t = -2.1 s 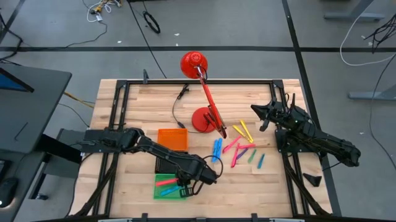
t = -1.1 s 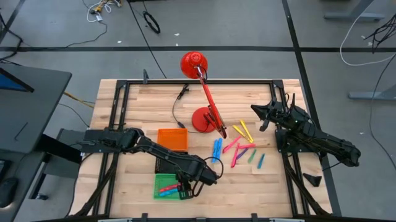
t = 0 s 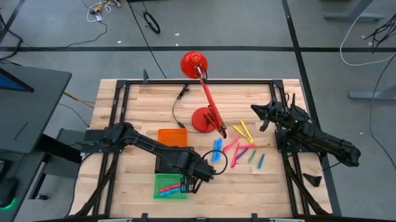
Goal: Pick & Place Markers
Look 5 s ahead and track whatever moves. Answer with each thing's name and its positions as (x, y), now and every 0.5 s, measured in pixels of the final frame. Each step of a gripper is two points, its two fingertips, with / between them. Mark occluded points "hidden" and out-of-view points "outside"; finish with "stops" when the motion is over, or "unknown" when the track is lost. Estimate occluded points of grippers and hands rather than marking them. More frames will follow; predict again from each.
robot's left gripper: (189, 166)/(190, 177) (205, 157)/(205, 169) (217, 151)/(217, 163) (213, 145)/(213, 157) (199, 135)/(199, 147) (189, 132)/(188, 144) (189, 132)/(188, 144) (189, 132)/(188, 144) (188, 129)/(189, 140) stops
robot's right gripper: (250, 106)/(251, 106) (250, 106)/(251, 106) (250, 106)/(251, 106) (250, 106)/(251, 106) (250, 106)/(251, 106) (250, 106)/(251, 106) (250, 106)/(251, 106) (250, 106)/(251, 106) (254, 102)/(254, 102) (259, 100)/(259, 99) (261, 94)/(261, 93)

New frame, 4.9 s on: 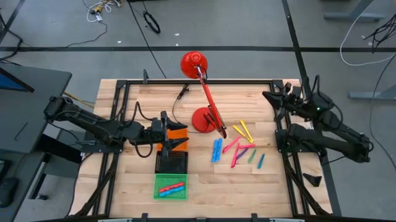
robot's right gripper: (261, 93)/(261, 93) (262, 92)/(263, 92) (259, 98)/(260, 93) (263, 105)/(267, 105) (257, 117)/(262, 118) (245, 140)/(251, 142) (235, 163)/(241, 165) (225, 176)/(232, 177) (222, 171)/(230, 172) (217, 165)/(225, 166) (216, 157)/(223, 158)

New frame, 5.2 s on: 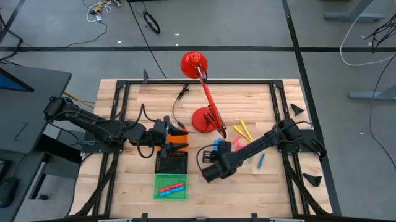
blue marker: (219, 149) (219, 149) (219, 149) (221, 150) hidden (228, 173) (220, 175) (208, 170) (197, 160) (192, 152) (190, 145)
robot's right gripper: (216, 152)/(223, 153) (215, 152)/(222, 153) (217, 155)/(224, 156) (221, 158)/(224, 158) (229, 166)/(232, 167) (233, 177)/(235, 176) (223, 183)/(225, 182) (215, 186)/(216, 184) (203, 176)/(203, 173) (192, 149)/(192, 146) (191, 146)/(192, 143)

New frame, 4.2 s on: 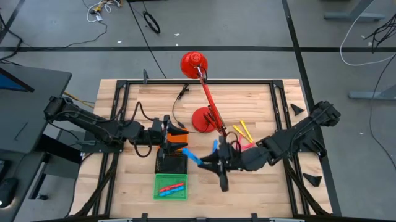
blue marker: (193, 157) (191, 149) (189, 142) (187, 134) (187, 134) (187, 134) (185, 134) (175, 135) (165, 147) (155, 158) (147, 159)
robot's left gripper: (189, 133)/(188, 144) (188, 131)/(187, 142) (189, 130)/(186, 143) (193, 133)/(191, 145) (196, 137)/(195, 144) (195, 138)/(195, 142) (191, 137)/(191, 140) (178, 137)/(178, 141) (166, 149)/(166, 152) (151, 159)/(151, 162) (145, 159)/(145, 162)
robot's right gripper: (197, 164)/(197, 161) (191, 146)/(192, 143) (191, 146)/(191, 143) (190, 144)/(191, 141) (191, 145)/(191, 142) (190, 146)/(191, 140) (194, 146)/(196, 134) (195, 146)/(197, 133) stops

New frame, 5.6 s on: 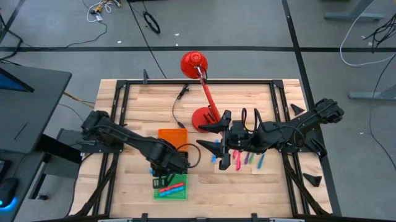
blue marker: (161, 169) (169, 176) (171, 178) stops
robot's left gripper: (160, 170)/(160, 173) (166, 176)/(166, 179) (171, 180)/(172, 183) (170, 179)/(170, 181) (168, 181)/(169, 184) (167, 178)/(168, 189) (171, 177)/(171, 188) (179, 161)/(181, 173) (182, 160)/(185, 172) (181, 153)/(182, 166) (177, 140)/(176, 152)
robot's right gripper: (196, 141)/(198, 127) (197, 140)/(198, 127) (196, 141)/(198, 128) (196, 142)/(198, 128) (196, 143)/(198, 129) (196, 143)/(197, 129) (196, 143)/(197, 129) (198, 153)/(199, 139) (198, 155)/(199, 142) stops

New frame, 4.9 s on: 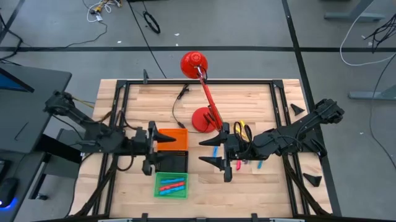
robot's left gripper: (176, 140)/(176, 153) (179, 135)/(179, 147) (180, 142)/(178, 154) (179, 148)/(176, 161) (179, 153)/(174, 166) (178, 159)/(172, 171) stops
robot's right gripper: (198, 158)/(199, 144) (198, 149)/(201, 140) (201, 154)/(205, 152) (206, 156)/(212, 158) (204, 163)/(212, 164) (211, 159)/(221, 160) (210, 161)/(220, 163) (210, 158)/(219, 160) (210, 158)/(219, 159) (214, 158)/(216, 159) (215, 164)/(218, 163)

